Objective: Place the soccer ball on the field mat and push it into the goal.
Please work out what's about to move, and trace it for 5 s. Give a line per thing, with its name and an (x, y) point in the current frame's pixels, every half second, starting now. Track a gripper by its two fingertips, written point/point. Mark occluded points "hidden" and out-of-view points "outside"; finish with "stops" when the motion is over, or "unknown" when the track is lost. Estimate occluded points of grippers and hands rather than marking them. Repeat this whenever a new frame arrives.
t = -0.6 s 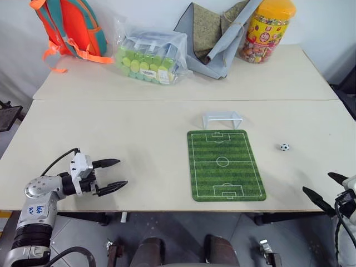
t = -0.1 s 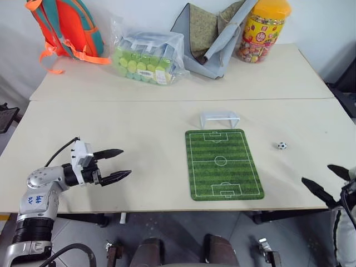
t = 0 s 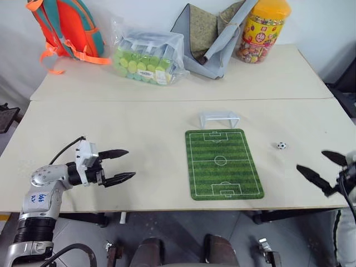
small black and white soccer ball: (283, 146) (283, 146) (284, 146) (273, 146) (247, 155) (227, 188) (228, 186) (228, 186) (229, 187) (231, 187) (230, 174)
left gripper: (129, 152)/(136, 173) (137, 152)/(143, 175) (145, 153)/(150, 176) (150, 153)/(153, 178) (153, 158)/(154, 184) (154, 171)/(155, 199) (152, 171)/(154, 200) (152, 169)/(154, 197) (153, 167)/(155, 196) (153, 172)/(153, 202) (150, 174)/(149, 207)
right gripper: (296, 166)/(322, 152) (285, 158)/(305, 147) (273, 151)/(288, 143) (261, 148)/(267, 142) (238, 158)/(240, 150) (219, 193)/(218, 183) (220, 192)/(218, 182) (219, 197)/(217, 181) (220, 194)/(218, 177) (224, 191)/(224, 180) (230, 179)/(231, 177)

